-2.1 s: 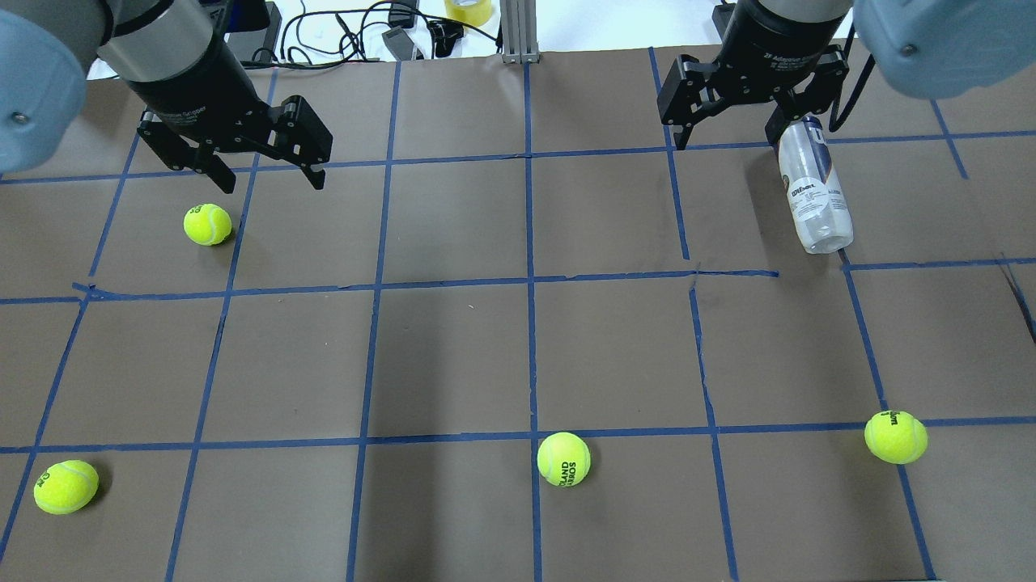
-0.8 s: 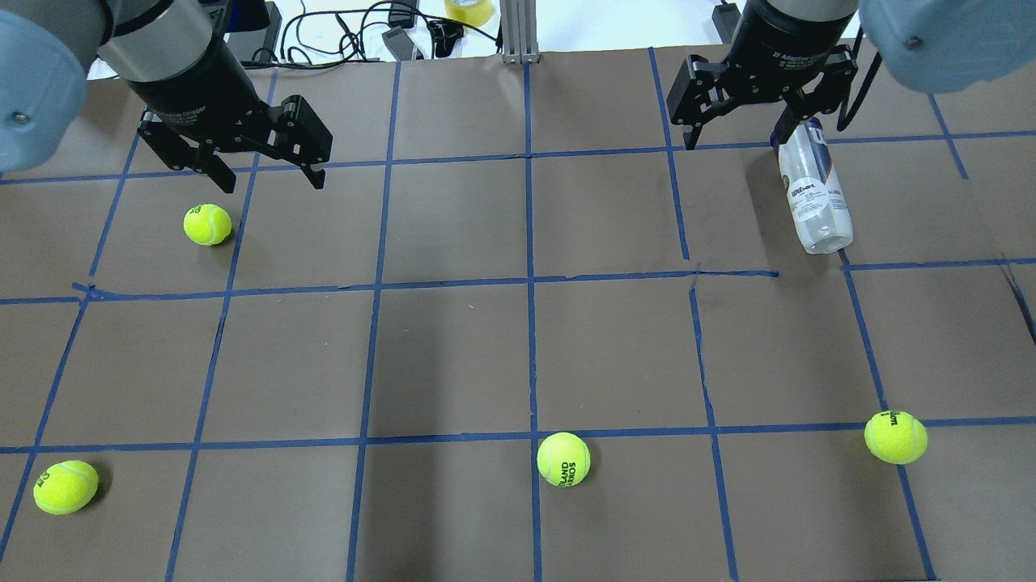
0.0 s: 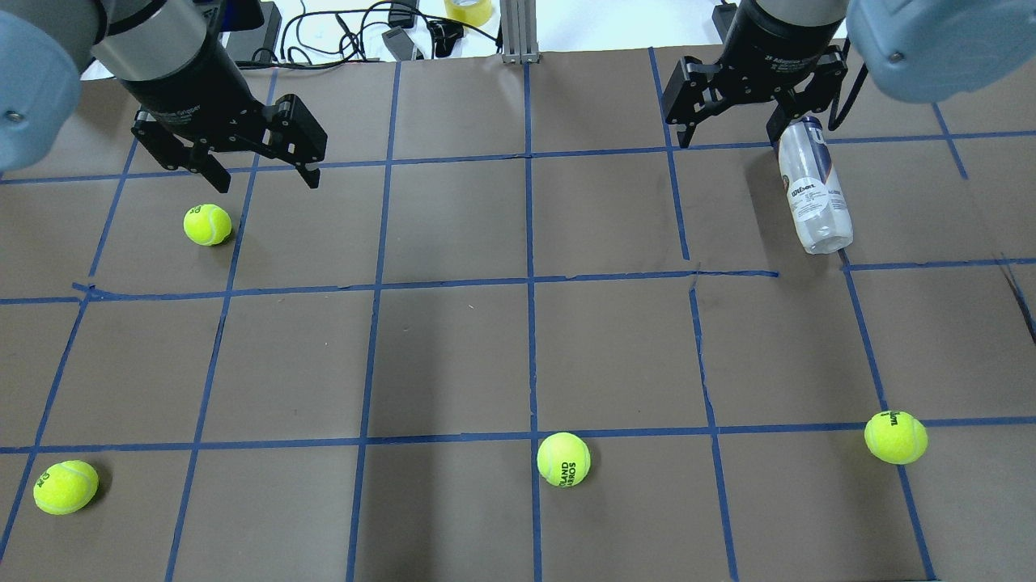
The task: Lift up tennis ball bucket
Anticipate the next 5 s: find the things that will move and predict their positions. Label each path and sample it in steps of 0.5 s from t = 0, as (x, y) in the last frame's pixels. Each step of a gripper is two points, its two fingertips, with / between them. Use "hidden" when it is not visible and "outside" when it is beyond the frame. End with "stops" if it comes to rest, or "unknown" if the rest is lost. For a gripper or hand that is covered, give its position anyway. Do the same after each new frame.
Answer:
white and blue tennis ball can: (814, 186) (814, 186) (814, 186) (814, 186) (808, 184) (744, 168) (680, 152) (565, 169) (492, 185) (474, 193) (459, 201)
robot's left gripper: (232, 186)/(313, 181) (235, 187)/(316, 182) (232, 187)/(314, 182) (234, 188)/(316, 183) (233, 186)/(315, 182) (235, 186)/(317, 182) (237, 187)/(318, 183) (235, 185)/(316, 180) (220, 176)/(301, 171) (206, 177)/(287, 170) (205, 183)/(286, 177)
robot's right gripper: (686, 140)/(768, 134) (736, 123)/(808, 121) (781, 139)/(840, 135) (783, 167)/(837, 165) (776, 185)/(826, 183) (771, 175)/(808, 171) (660, 162)/(691, 144) (540, 188)/(558, 158) (479, 207)/(482, 171) (451, 228)/(445, 193) (450, 231)/(442, 183)

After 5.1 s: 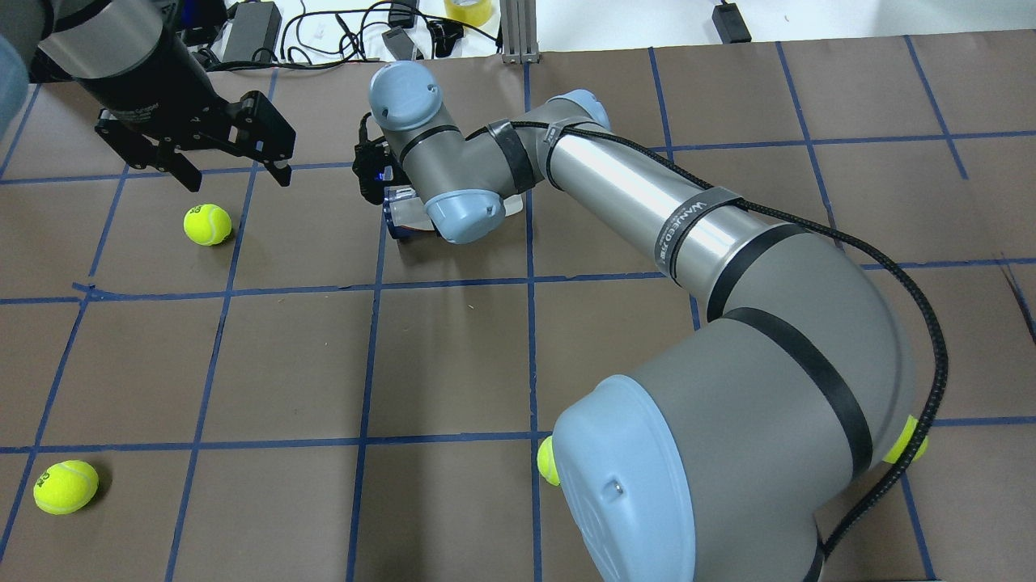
robot's left gripper: (203, 185)/(285, 179) (198, 186)/(280, 179) (194, 187)/(273, 178) (232, 194)/(298, 180) (300, 182)/(351, 165) (345, 188)/(387, 169) (371, 208)/(408, 185) (380, 216)/(415, 187) (392, 217)/(425, 186) (403, 216)/(429, 191) (420, 202)/(429, 192)
robot's right gripper: (448, 223)/(440, 174) (483, 168)/(481, 109) (615, 134)/(636, 67) (676, 152)/(739, 99) (659, 141)/(747, 125) (653, 146)/(743, 138) stops

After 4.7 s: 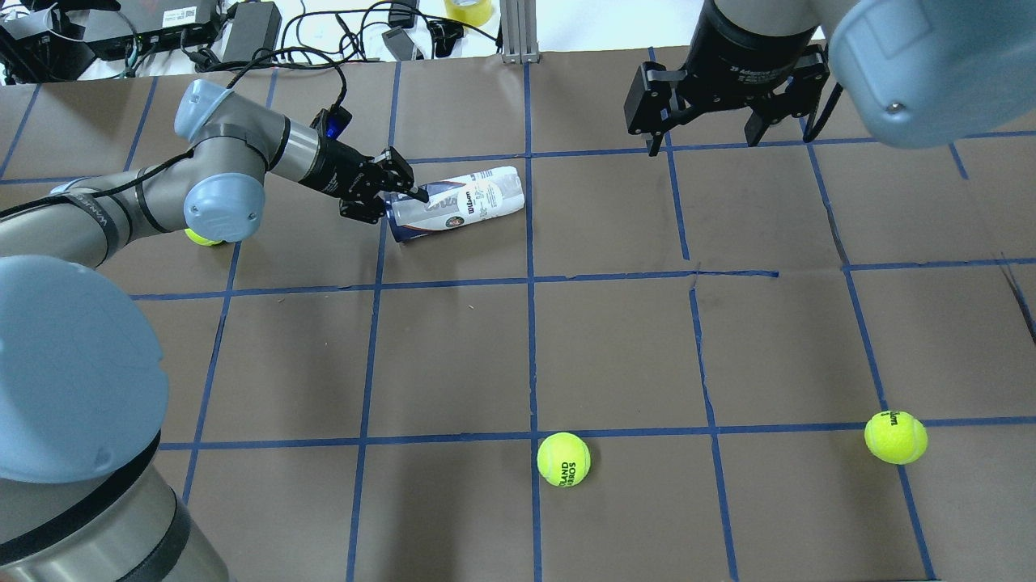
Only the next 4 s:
white and blue tennis ball can: (456, 202) (459, 188) (453, 174) (425, 161) (423, 165) (426, 168) stops
robot's left gripper: (413, 211)/(427, 197) (426, 187)/(433, 180) (440, 152)/(440, 152) (426, 129)/(426, 129) (433, 139)/(433, 139) (443, 153)/(443, 153) (447, 158)/(447, 158) (416, 146)/(466, 141) (372, 126)/(443, 121)

